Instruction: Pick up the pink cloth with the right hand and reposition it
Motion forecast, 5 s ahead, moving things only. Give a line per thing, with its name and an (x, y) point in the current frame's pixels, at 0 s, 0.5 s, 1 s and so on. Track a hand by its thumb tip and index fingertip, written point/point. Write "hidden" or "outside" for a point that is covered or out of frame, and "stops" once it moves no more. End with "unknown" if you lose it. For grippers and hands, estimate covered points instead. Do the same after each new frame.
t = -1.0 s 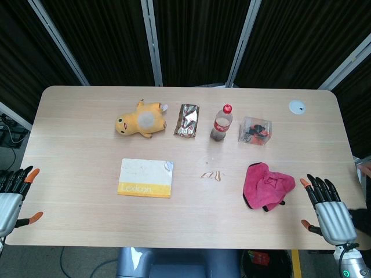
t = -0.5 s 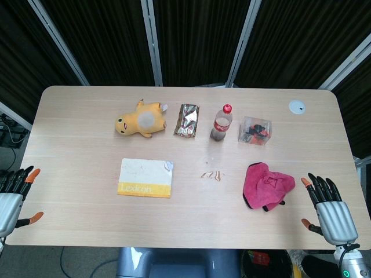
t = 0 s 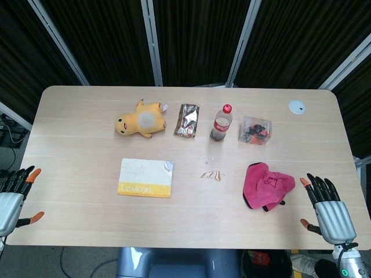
pink cloth: (267, 186) (267, 186) (267, 186) (267, 186) (267, 186) (266, 184) (265, 183) (257, 182) (241, 181) (221, 181) (205, 180)
right robot hand: (301, 220)/(300, 178) (289, 214)/(289, 173) (278, 205)/(279, 167) (276, 203)/(279, 167) (272, 199)/(275, 166) (271, 192)/(273, 167) (270, 187)/(272, 171) (262, 183)/(263, 173) (244, 180)/(244, 171) (223, 181)/(222, 171) (207, 180)/(206, 170)

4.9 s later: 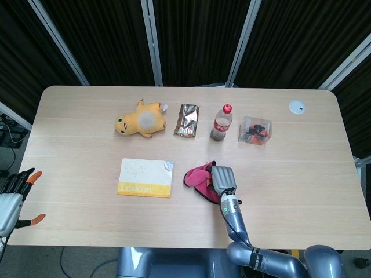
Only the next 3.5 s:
pink cloth: (206, 181) (201, 180) (221, 172) (247, 170) (260, 172) (268, 175) (263, 185) (259, 187)
right robot hand: (208, 180)/(207, 170) (203, 178)/(202, 169) (226, 171)/(225, 163) (255, 170)/(255, 160) (267, 172)/(267, 162) (275, 173)/(275, 163) (272, 186)/(273, 166) (279, 187)/(285, 152)

